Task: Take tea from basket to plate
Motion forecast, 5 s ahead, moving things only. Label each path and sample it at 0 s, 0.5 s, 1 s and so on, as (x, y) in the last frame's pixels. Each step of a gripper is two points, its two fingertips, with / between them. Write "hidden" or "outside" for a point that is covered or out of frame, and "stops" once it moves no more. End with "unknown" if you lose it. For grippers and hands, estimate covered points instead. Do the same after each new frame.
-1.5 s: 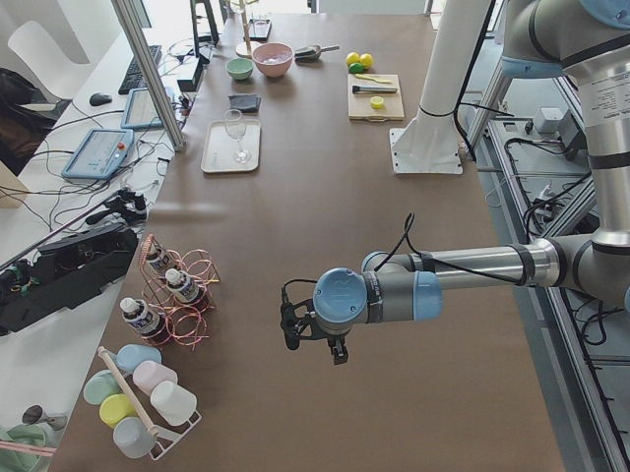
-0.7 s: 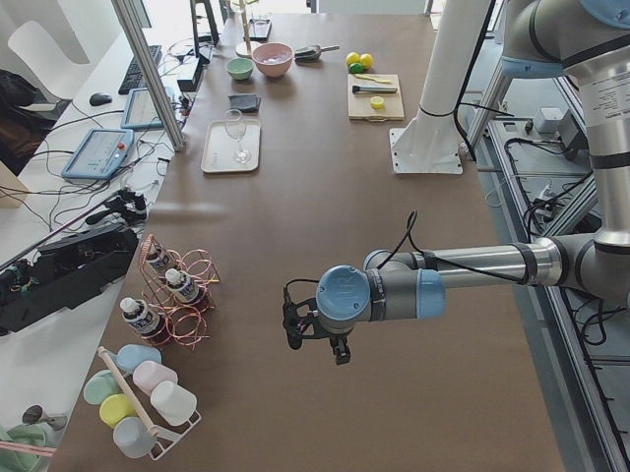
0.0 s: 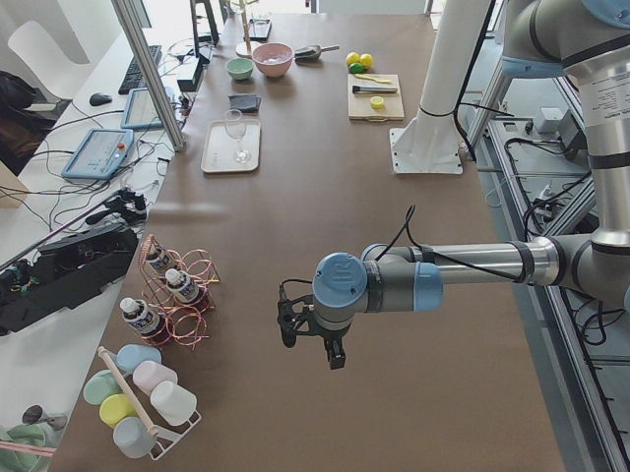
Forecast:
tea bottle with white cap: (162, 264) (162, 264) (162, 264) (162, 264) (162, 264) (162, 264) (162, 264) (162, 264) (162, 264) (166, 260) (171, 255)
tea bottle with white cap: (146, 321) (146, 321) (146, 321) (146, 321) (146, 321) (146, 321) (146, 321) (146, 321) (146, 321) (150, 317) (156, 312)
tea bottle with white cap: (187, 290) (187, 290) (187, 290) (187, 290) (187, 290) (187, 290) (187, 290) (187, 290) (187, 290) (191, 286) (197, 280)
robot's left gripper: (332, 358)/(324, 320) (320, 351)/(316, 314) (283, 338)/(277, 303) (223, 302)/(205, 275) (206, 285)/(173, 272) (178, 280)/(138, 276) (163, 265)/(124, 264) (164, 260)/(125, 259) (165, 259)/(131, 258) (164, 258)/(139, 258) (155, 254)/(146, 254)

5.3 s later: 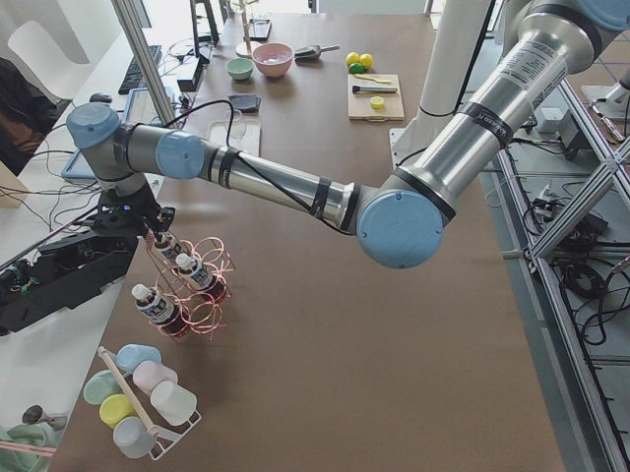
copper wire basket: (191, 284) (247, 221) (297, 163) (302, 150) (308, 137) (313, 129) (317, 128) (322, 127) (329, 127) stops
tea bottle with white cap: (174, 252) (224, 197) (270, 147) (278, 134) (287, 120) (295, 112) (303, 111) (310, 109) (319, 109) (326, 109) (333, 111)
tea bottle with white cap: (159, 310) (222, 248) (279, 192) (288, 176) (297, 160) (303, 149) (305, 146) (307, 143) (318, 141) stops
tea bottle with white cap: (201, 277) (254, 214) (303, 157) (310, 146) (318, 135) (324, 128) (328, 127) (332, 126) (341, 127) stops
robot's left gripper: (161, 238)/(151, 238) (211, 168)/(202, 168) (264, 110)/(255, 111) (303, 87)/(296, 88) (321, 85)/(314, 87) (330, 87)/(323, 89) (328, 94)/(322, 96) (327, 87)/(321, 88) (332, 80)/(326, 82) (338, 87)/(332, 89) (339, 86)/(334, 88)

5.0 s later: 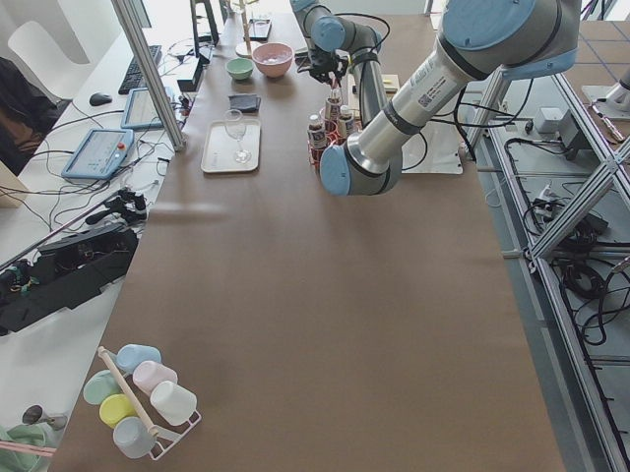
robot's right gripper: (310, 7)/(310, 1) (309, 8)/(305, 4) (306, 26)/(295, 24) (313, 55)/(299, 54) (329, 75)/(311, 75) (328, 79)/(309, 74) (341, 88)/(321, 81) (344, 92)/(324, 85) (342, 95)/(322, 88) stops

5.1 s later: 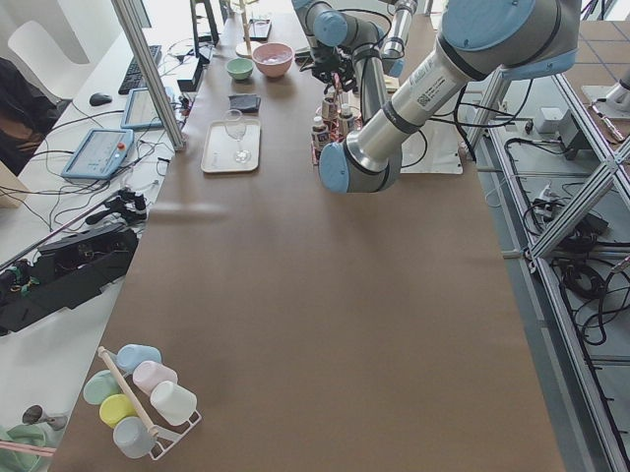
copper wire basket: (335, 128) (335, 128) (335, 128) (335, 128) (335, 128) (335, 128) (335, 128) (333, 126) (330, 124) (294, 163) (254, 207)
tea bottle with white cap: (330, 111) (327, 109) (327, 104) (327, 99) (318, 90) (309, 82) (293, 81) (268, 85) (240, 90) (236, 97) (235, 105)
tea bottle with white cap: (320, 141) (320, 141) (320, 141) (320, 141) (320, 141) (320, 141) (320, 141) (319, 141) (319, 142) (277, 181) (230, 226)
tea bottle with white cap: (345, 128) (345, 128) (345, 128) (345, 128) (345, 128) (345, 128) (345, 128) (344, 127) (342, 127) (305, 163) (265, 204)
robot's left gripper: (342, 87)/(336, 89) (342, 87)/(336, 89) (342, 87)/(336, 89) (342, 87)/(336, 89) (342, 87)/(336, 89) (341, 88)/(336, 90) (342, 87)/(336, 89) (346, 81)/(340, 83) (340, 82)/(334, 85) (304, 106)/(297, 107) (250, 152)/(242, 154)
robot's right gripper: (336, 98)/(324, 93) (331, 96)/(324, 93) (329, 90)/(322, 87) (331, 81)/(323, 78) (327, 67)/(320, 63) (311, 56)/(304, 53) (291, 62)/(284, 58) (265, 65)/(260, 60) (235, 72)/(231, 68) (218, 76)/(215, 72) (226, 88)/(223, 84)

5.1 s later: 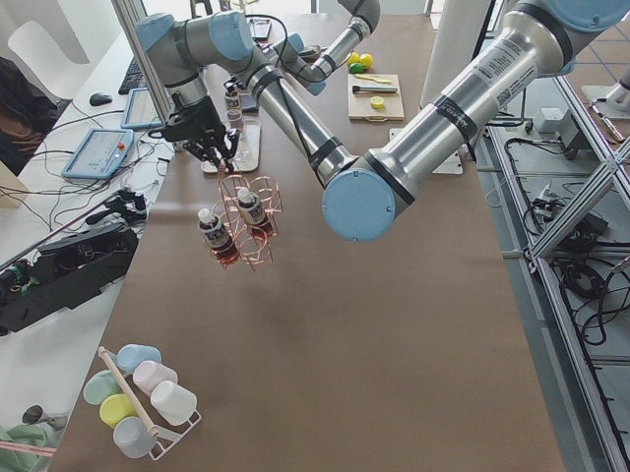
copper wire basket: (244, 218) (227, 245) (209, 272) stops
tea bottle with white cap: (218, 237) (202, 267) (187, 296) (183, 302) stops
tea bottle with white cap: (255, 214) (239, 240) (222, 265) (218, 270) stops
robot's left gripper: (234, 170)/(226, 171) (203, 235)/(195, 235) (209, 254)/(184, 257) (205, 249)/(168, 253) (252, 248)/(213, 246) (297, 276)/(268, 258) (319, 325)/(302, 293) (315, 326)/(303, 292) (311, 315)/(302, 282) (307, 313)/(306, 279) (310, 320)/(314, 287)
robot's right gripper: (228, 91)/(225, 87) (231, 95)/(229, 91) (236, 96)/(230, 88) (245, 93)/(236, 83) (260, 91)/(249, 83) (278, 94)/(266, 86) (299, 92)/(287, 86) (302, 72)/(294, 64) (310, 48)/(308, 40) (321, 29)/(323, 20) (324, 20)/(327, 11)

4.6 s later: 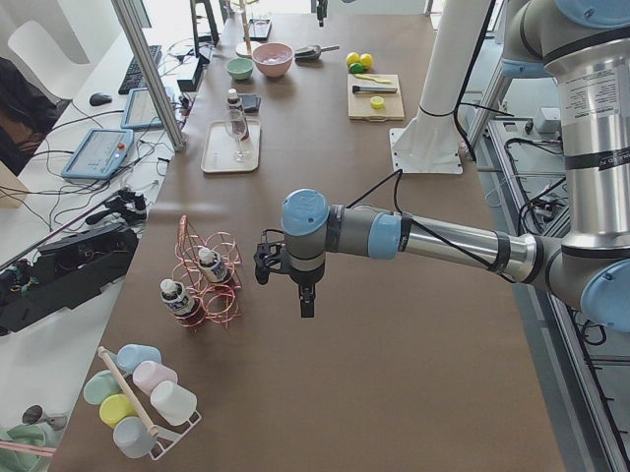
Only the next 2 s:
robot's left gripper: (307, 313)/(307, 280) (312, 324)/(316, 290) (319, 334)/(324, 299) stops

